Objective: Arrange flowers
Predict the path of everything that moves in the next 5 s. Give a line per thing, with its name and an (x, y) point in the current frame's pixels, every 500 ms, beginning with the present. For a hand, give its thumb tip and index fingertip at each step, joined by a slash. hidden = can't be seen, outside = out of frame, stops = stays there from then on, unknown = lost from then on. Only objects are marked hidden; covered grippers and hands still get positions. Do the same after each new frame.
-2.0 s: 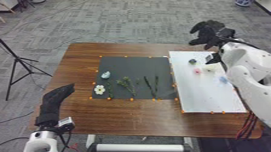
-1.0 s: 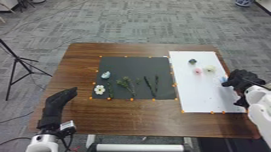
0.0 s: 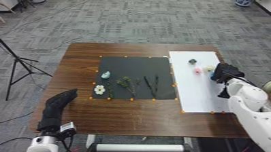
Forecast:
light blue flower: (213, 76) (211, 78) (211, 78) (210, 78) (208, 72) (188, 63) (150, 63) (133, 66) (113, 72) (118, 73) (120, 76)
left hand: (76, 95)/(77, 90) (74, 94)/(75, 88) (75, 94)/(75, 88) (76, 94)/(76, 88) (74, 93)/(74, 87) (68, 90)/(68, 84) (68, 87)/(69, 81) (72, 86)/(72, 80) (73, 85)/(74, 79) stops
right hand: (212, 79)/(214, 75) (221, 62)/(223, 57) (215, 71)/(218, 65) (209, 79)/(213, 73) (208, 76)/(210, 70) (189, 66)/(189, 60) (152, 66)/(149, 60) (136, 68)/(132, 63) (116, 75)/(111, 69) (122, 76)/(116, 70) (123, 76)/(118, 71)

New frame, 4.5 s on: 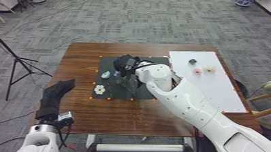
light blue flower: (118, 73) (120, 76) (122, 79) stops
pink flower: (197, 71) (197, 71) (197, 71) (197, 71) (197, 71) (197, 71) (198, 72) (197, 72) (173, 60) (138, 75) (132, 76)
left hand: (74, 86)/(74, 80) (74, 86)/(75, 80) (75, 86)/(75, 81) (76, 88)/(76, 82) (76, 90)/(77, 84) (77, 91)/(77, 85) (77, 92)/(77, 86) (77, 92)/(77, 86) (76, 91)/(77, 85) (76, 89)/(77, 83) (78, 89)/(78, 83)
right hand: (122, 76)/(116, 70) (123, 76)/(118, 71) (125, 76)/(120, 71) (147, 73)/(145, 67) (173, 68)/(177, 61) (190, 71)/(195, 64) (198, 76)/(201, 69) (195, 74)/(198, 69) (172, 62)/(174, 57) (140, 78)/(138, 72) (134, 79)/(132, 73)

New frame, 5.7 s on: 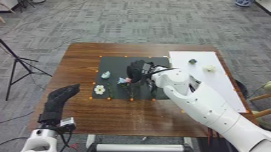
pink flower: (129, 80) (133, 76) (141, 81) stops
large cream flower: (209, 69) (209, 69) (209, 69) hidden hidden (209, 69) (208, 69) (203, 68) (200, 65) (199, 64) hidden
right hand: (131, 82)/(129, 76) (135, 76)/(135, 70) (139, 74)/(138, 68) (139, 69)/(142, 60) (176, 62)/(178, 49) (194, 66)/(199, 55) (205, 72)/(210, 63) (202, 70)/(208, 65) (196, 66)/(202, 62) (191, 69)/(202, 61) (190, 65)/(198, 59)

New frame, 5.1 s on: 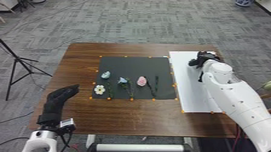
large cream flower: hidden hidden (198, 64) (198, 63) (191, 63) (171, 71) (154, 77) stops
right hand: (189, 64)/(198, 59) (193, 64)/(196, 57) (190, 62)/(195, 50) (194, 68)/(199, 59) (190, 64)/(194, 58) (170, 71)/(172, 66) (153, 78)/(155, 72) (154, 75)/(155, 68) (165, 63)/(169, 54) (184, 62)/(189, 52) (186, 64)/(189, 58)

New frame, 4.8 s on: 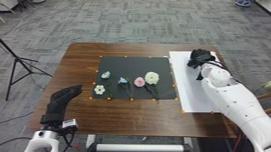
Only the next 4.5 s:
dark teal flower: (191, 62) (186, 61) (181, 67) (176, 76) (169, 82) (165, 83) (162, 83) stops
left hand: (81, 91)/(82, 85) (81, 92)/(81, 86) (80, 92)/(81, 86) (81, 91)/(81, 85) (81, 91)/(82, 85) (82, 91)/(82, 85) (82, 91)/(82, 85) (82, 92)/(81, 86) (84, 94)/(80, 92) (84, 81)/(81, 91)
right hand: (188, 65)/(191, 58) (184, 62)/(186, 58) (179, 68)/(181, 64) (174, 77)/(175, 73) (167, 83)/(169, 79) (163, 84)/(165, 79) (159, 84)/(161, 78) (179, 79)/(180, 69) (212, 76)/(218, 70) (214, 80)/(221, 84)

